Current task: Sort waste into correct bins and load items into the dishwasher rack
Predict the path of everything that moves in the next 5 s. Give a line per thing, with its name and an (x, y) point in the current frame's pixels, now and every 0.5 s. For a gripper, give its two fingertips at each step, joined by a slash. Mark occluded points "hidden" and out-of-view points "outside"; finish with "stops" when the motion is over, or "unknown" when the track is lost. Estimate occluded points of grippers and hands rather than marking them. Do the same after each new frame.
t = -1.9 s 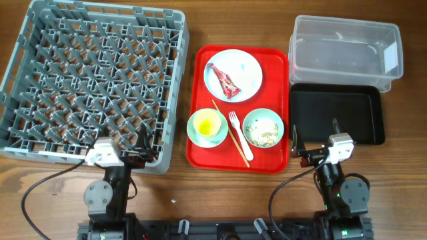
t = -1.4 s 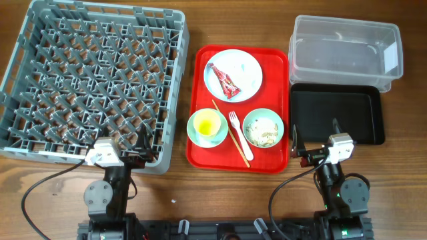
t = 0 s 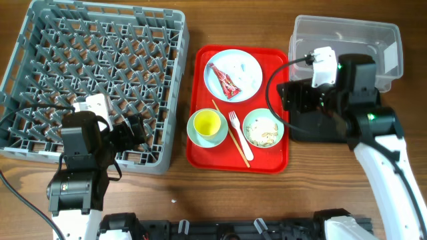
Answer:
crumpled white napkin: (241, 71) (241, 71) hidden (276, 53) (296, 55) (310, 56) stops
red wrapper: (225, 82) (225, 82) (225, 82) (225, 82) (225, 82) (227, 82) (229, 83) (248, 77) (319, 55) (313, 61) (313, 61)
robot's right gripper: (277, 87)/(310, 80) (237, 43)/(267, 33) (231, 70)/(250, 67) (243, 70)/(244, 70) (299, 27)/(329, 36) (220, 71)/(248, 64) (221, 87)/(241, 83) (240, 81)/(240, 81) (310, 30)/(339, 42) (299, 84)/(330, 93) (239, 124)/(269, 121)

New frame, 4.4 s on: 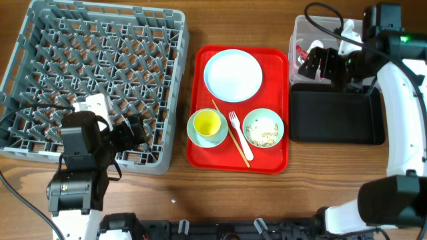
green bowl: (263, 128) (263, 128) (263, 128) (269, 121) (280, 109) (299, 99) (317, 96) (322, 79) (293, 68) (264, 57) (251, 67)
rice and food scraps: (262, 132) (262, 132) (262, 132) (269, 125) (280, 113) (301, 104) (322, 109) (326, 110) stops
robot's right gripper: (300, 71)/(330, 82) (245, 122)/(276, 118) (237, 123)/(251, 124) (242, 124)/(246, 125) (245, 118)/(245, 118) (294, 90)/(295, 90) (326, 87)/(326, 87) (344, 72)/(344, 72) (326, 84)/(326, 84) (257, 66)/(257, 66) (222, 88)/(223, 87)

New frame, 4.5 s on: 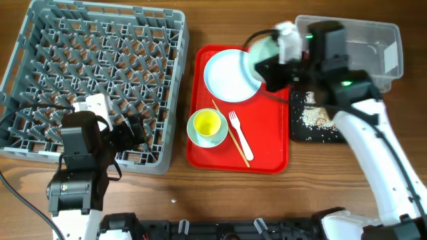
green bowl: (264, 57) (251, 67) (239, 76) (231, 81) stops
yellow cup: (207, 124) (207, 124) (207, 124) (215, 106) (219, 83) (200, 93) (187, 98) (184, 93) (184, 89) (183, 86) (124, 101)
robot's left gripper: (105, 124)/(140, 116) (105, 124)/(140, 116) (105, 124)/(140, 116) (106, 124)/(140, 116) (168, 90)/(185, 105) (180, 91)/(186, 118) (181, 92)/(185, 115) (180, 92)/(185, 113) (181, 93)/(184, 111) (177, 89)/(183, 100) (118, 115)/(134, 110)
robot's right gripper: (257, 66)/(257, 66) (222, 88)/(223, 87) (218, 111)/(235, 106) (223, 126)/(223, 126) (231, 77)/(231, 77) (201, 99)/(201, 99) (193, 96)/(193, 96) (193, 96)/(193, 96) (193, 97)/(193, 97) (201, 84)/(209, 89) (272, 98)/(302, 102)

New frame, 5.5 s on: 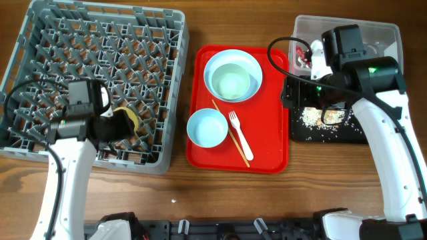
yellow cup: (125, 121) (131, 129) (131, 129) (131, 129) (131, 129) (131, 129) (131, 129) (131, 130) (127, 133) (125, 134) (129, 132)
light blue bowl: (207, 129) (207, 129) (207, 129) hidden hidden (140, 62) (125, 63) (118, 77) (112, 81) (109, 83) (108, 82)
robot's left gripper: (114, 132)/(130, 127) (111, 105)/(143, 94) (210, 106)/(240, 119) (222, 136)/(230, 140) (226, 127)/(226, 127) (151, 58)/(151, 58) (126, 59)/(126, 59) (110, 76)/(108, 64) (83, 74)/(93, 59) (161, 114)/(166, 113) (167, 113)/(168, 113)
robot's right gripper: (282, 97)/(317, 99) (282, 97)/(317, 99) (330, 83)/(359, 104) (328, 86)/(358, 106) (328, 87)/(357, 107) (328, 88)/(357, 109) stops

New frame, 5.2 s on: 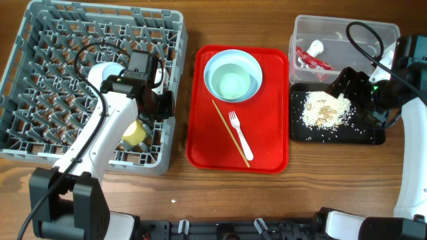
green bowl: (231, 81) (231, 81) (231, 81) (231, 81) (191, 43) (161, 42) (139, 51) (133, 53) hidden (133, 53) (133, 53)
robot's left gripper: (167, 112)/(169, 112) (162, 72)/(181, 73) (240, 63)/(260, 71) (243, 90)/(248, 92) (220, 41)/(220, 41) (154, 36)/(154, 36) (123, 43)/(124, 35) (103, 32)/(110, 19) (188, 85)/(221, 82) (203, 130)/(234, 125) (203, 134)/(234, 130)
robot's right gripper: (327, 90)/(356, 111) (327, 92)/(356, 113) (331, 98)/(363, 119) stops

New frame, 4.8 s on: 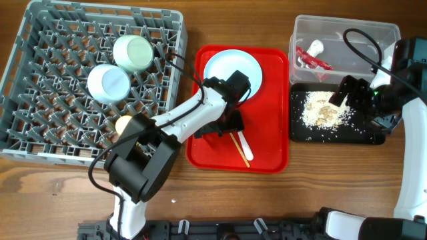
wooden chopstick: (231, 133) (231, 133) (224, 134) (222, 125) (173, 90) hidden hidden hidden hidden hidden hidden
white plastic fork: (241, 135) (243, 135) (243, 136) (242, 138) (242, 138) (242, 138) (242, 138) (242, 138) (212, 116) (175, 88) (164, 84)
robot's left gripper: (203, 134)/(233, 130) (209, 137)/(236, 133) (222, 136)/(224, 136) (223, 126)/(223, 126) (167, 86)/(167, 86) (161, 80)/(167, 81) (195, 87)/(213, 86) (230, 135)/(247, 136) (237, 135)/(238, 135) (183, 80)/(184, 80) (155, 77)/(166, 79)

